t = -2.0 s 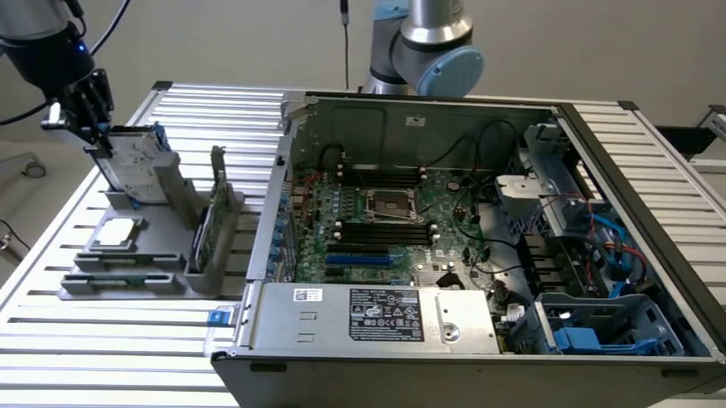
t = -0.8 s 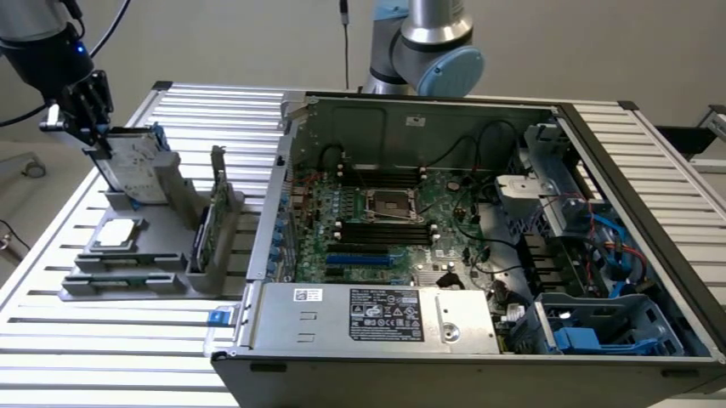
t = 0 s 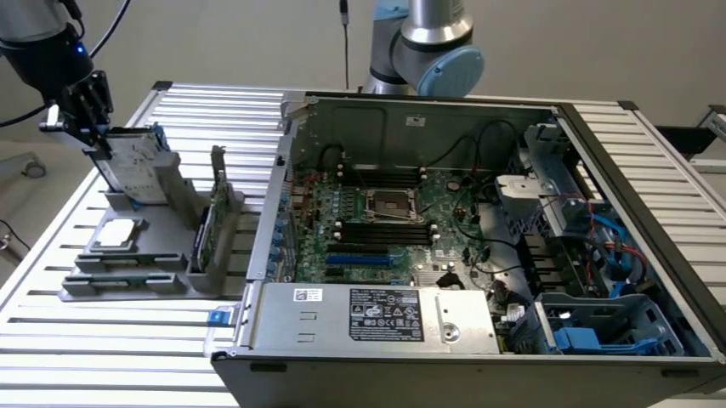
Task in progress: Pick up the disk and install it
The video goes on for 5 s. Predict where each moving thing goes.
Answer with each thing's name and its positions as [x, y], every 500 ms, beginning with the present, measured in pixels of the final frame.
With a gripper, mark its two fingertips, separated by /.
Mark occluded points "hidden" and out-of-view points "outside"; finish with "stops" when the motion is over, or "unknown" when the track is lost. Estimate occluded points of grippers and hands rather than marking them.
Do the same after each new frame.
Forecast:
hard disk in blue caddy: [140, 168] [140, 168] [139, 167] [139, 166] [135, 160] [130, 150] [126, 138] [124, 125] [124, 111] [130, 98] [135, 89]
black two-finger gripper: [107, 159]/[110, 150] [107, 159]/[110, 150] [106, 158]/[110, 149] [104, 157]/[108, 148] [100, 150]/[104, 141] [95, 138]/[99, 129] [90, 124]/[95, 116] [88, 109]/[93, 101] [88, 94]/[93, 86] [94, 78]/[99, 71] [100, 66]/[104, 59]

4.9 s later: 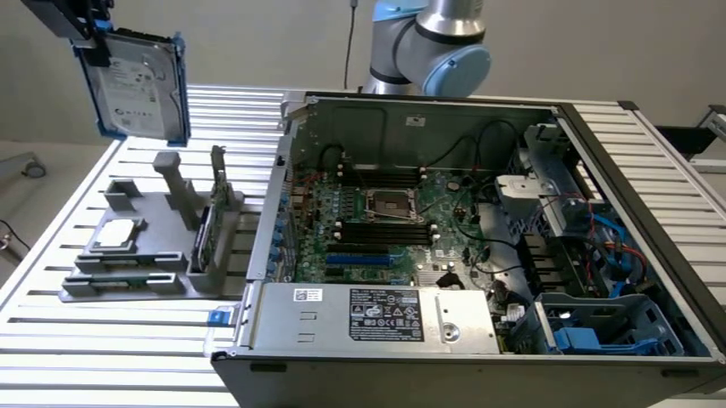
hard disk in blue caddy: [135, 88] [135, 91] [141, 86] [157, 73] [172, 60] [189, 51] [208, 46] [227, 50] [246, 54] [266, 58] [284, 62]
black two-finger gripper: [100, 66]/[104, 59] [98, 69]/[103, 62] [103, 64]/[108, 57] [118, 48]/[123, 42] [133, 32]/[137, 27] [150, 20]/[154, 15] [170, 12]/[173, 7] [190, 16]/[193, 11] [210, 22]/[213, 15] [231, 27]/[233, 20] [249, 33]/[251, 26]

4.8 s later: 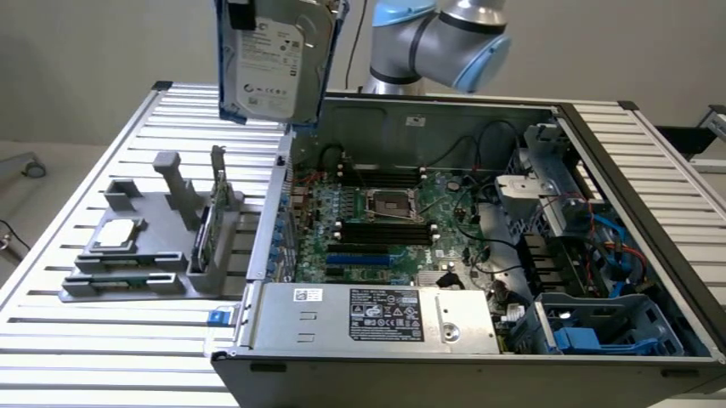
hard disk in blue caddy: [278, 60] [292, 65] [308, 70] [327, 74] [347, 78] [367, 83] [392, 88] [417, 93] [442, 97] [459, 102] [476, 106]
black two-finger gripper: [243, 29]/[245, 23] [258, 37]/[260, 30] [275, 44]/[277, 36] [296, 49]/[298, 41] [317, 55]/[318, 46] [339, 60]/[340, 51] [365, 65]/[365, 55] [390, 70]/[390, 60] [416, 75]/[415, 65] [433, 81]/[431, 70] [449, 87]/[447, 76]

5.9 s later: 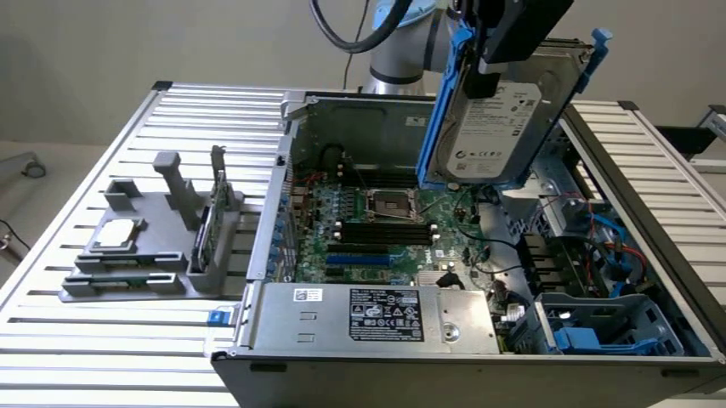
hard disk in blue caddy: [506, 113] [517, 117] [526, 122] [533, 128] [539, 142] [545, 156] [552, 167] [559, 175] [566, 183] [576, 194] [586, 205]
black two-finger gripper: [479, 97]/[475, 86] [489, 104]/[486, 93] [497, 110]/[493, 99] [503, 116]/[499, 104] [508, 130]/[504, 118] [513, 144]/[509, 131] [518, 157]/[514, 143] [523, 166]/[519, 152] [531, 177]/[526, 162] [542, 189]/[537, 173] [554, 201]/[548, 185]

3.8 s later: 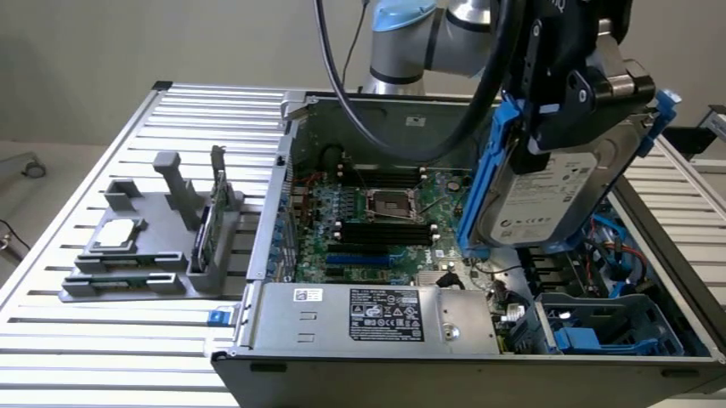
hard disk in blue caddy: [563, 179] [572, 190] [582, 201] [592, 212] [602, 222] [613, 233] [633, 237] [652, 241] [665, 247] [666, 252] [664, 256]
black two-finger gripper: [526, 172]/[522, 158] [538, 184]/[533, 169] [549, 196]/[544, 180] [561, 208]/[555, 192] [575, 220]/[568, 203] [588, 232]/[582, 214] [614, 237]/[606, 219] [638, 241]/[629, 223] [655, 245]/[646, 227] [657, 249]/[648, 231] [655, 254]/[646, 236]

